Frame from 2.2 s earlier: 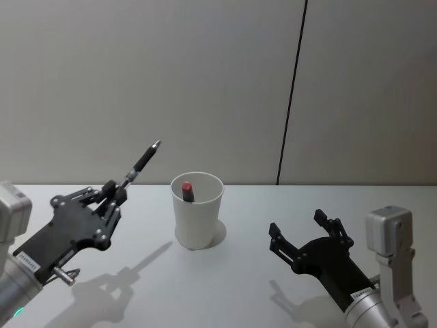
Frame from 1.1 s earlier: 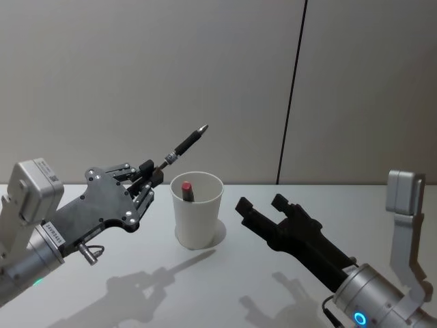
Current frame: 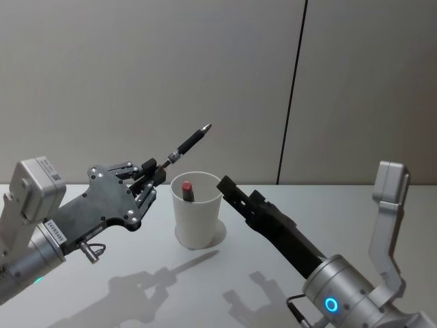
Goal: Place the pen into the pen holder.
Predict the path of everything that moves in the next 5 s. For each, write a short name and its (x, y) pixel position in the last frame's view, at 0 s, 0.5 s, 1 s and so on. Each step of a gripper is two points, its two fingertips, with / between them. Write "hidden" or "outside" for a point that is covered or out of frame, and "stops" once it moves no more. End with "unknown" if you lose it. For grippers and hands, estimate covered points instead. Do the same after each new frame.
black pen with silver tip: (170, 161) (170, 161) (170, 160) (174, 163) (176, 163) stops
robot's left gripper: (154, 160)/(161, 169) (154, 160)/(161, 168) (154, 160)/(161, 168) (158, 163)/(165, 171) (163, 163)/(169, 172) stops
robot's right gripper: (225, 179)/(255, 191) (210, 168)/(236, 188) (200, 158)/(223, 179) (194, 150)/(217, 173) (188, 144)/(212, 167) (184, 139)/(209, 161) (179, 135)/(205, 157) (178, 133)/(204, 155) (178, 133)/(205, 155) (181, 135)/(202, 153) (188, 141)/(197, 148)

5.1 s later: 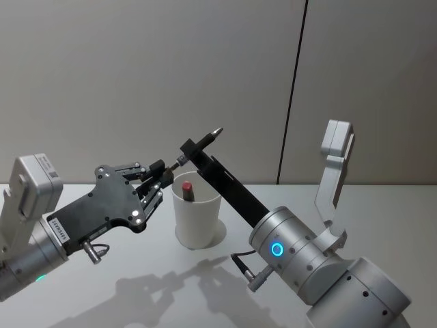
black pen with silver tip: (178, 163) (178, 163) (180, 165) (183, 158) (205, 127) (228, 97) (235, 92) (218, 117) (203, 138) (201, 143) (200, 147)
robot's left gripper: (163, 162)/(169, 170) (163, 162)/(169, 170) (160, 155)/(174, 173) (153, 146)/(183, 184) (150, 144)/(185, 187) stops
robot's right gripper: (190, 142)/(196, 148) (191, 143)/(195, 147) (192, 144)/(196, 148) (194, 140)/(198, 144) (216, 106)/(221, 109) (243, 73)/(249, 76) (244, 71)/(251, 71) (216, 102)/(223, 100) (199, 122)/(206, 120) (196, 125)/(203, 123) (197, 127)/(204, 125)

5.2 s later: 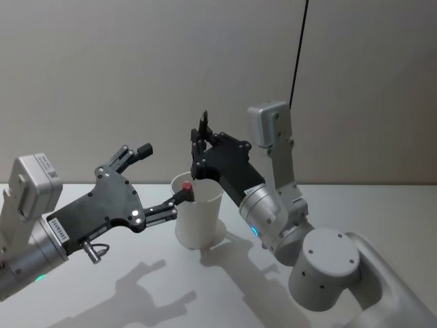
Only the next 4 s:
black pen with silver tip: (199, 149) (196, 153) (195, 163) (196, 183) (197, 202) (197, 213) stops
robot's left gripper: (150, 144)/(185, 187) (150, 144)/(185, 187) (150, 144)/(185, 187) (150, 144)/(185, 187) (150, 143)/(185, 187) (150, 144)/(185, 187) (147, 147)/(183, 188) (133, 162)/(173, 195) (116, 179)/(159, 206)
robot's right gripper: (196, 129)/(203, 127) (190, 136)/(197, 133) (192, 136)/(199, 133) (186, 136)/(206, 129) (177, 139)/(217, 125) (215, 127)/(259, 114) (227, 134)/(272, 121) (246, 169)/(290, 156) (263, 201)/(307, 188)

